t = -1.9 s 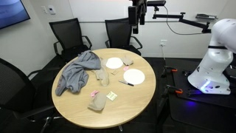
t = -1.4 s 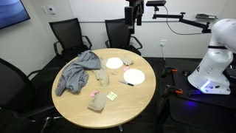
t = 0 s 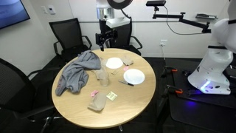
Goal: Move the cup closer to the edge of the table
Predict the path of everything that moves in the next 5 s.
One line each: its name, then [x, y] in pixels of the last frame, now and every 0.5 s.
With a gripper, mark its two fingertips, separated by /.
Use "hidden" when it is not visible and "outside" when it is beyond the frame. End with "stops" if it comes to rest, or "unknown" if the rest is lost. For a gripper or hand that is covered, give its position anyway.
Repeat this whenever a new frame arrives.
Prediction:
gripper: [113, 46]/[103, 50] [112, 53]/[103, 58] [111, 58]/[103, 62] [113, 63]/[105, 68] [115, 68]/[107, 72] [116, 68]/[108, 73] [114, 70]/[106, 75] [112, 72]/[106, 76] [108, 76]/[107, 76] stops

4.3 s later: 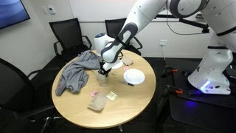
clear plastic cup: [103, 79] [105, 80] [108, 81] [110, 81] [112, 83] [117, 86] [121, 89] [125, 92] [127, 94] stops
gripper: [107, 76]/[107, 76] [107, 76]/[107, 77] [112, 75]/[112, 75] [114, 75]/[114, 75] [114, 77]/[114, 77] [117, 80]/[117, 80] [123, 82]/[123, 82] [127, 85]/[126, 86] [129, 88]/[129, 88] stops

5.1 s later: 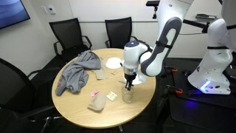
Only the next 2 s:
gripper: [129, 88]/[129, 90] [128, 85]/[126, 91] [128, 74]/[125, 83] [130, 62]/[125, 70] [132, 57]/[127, 64]

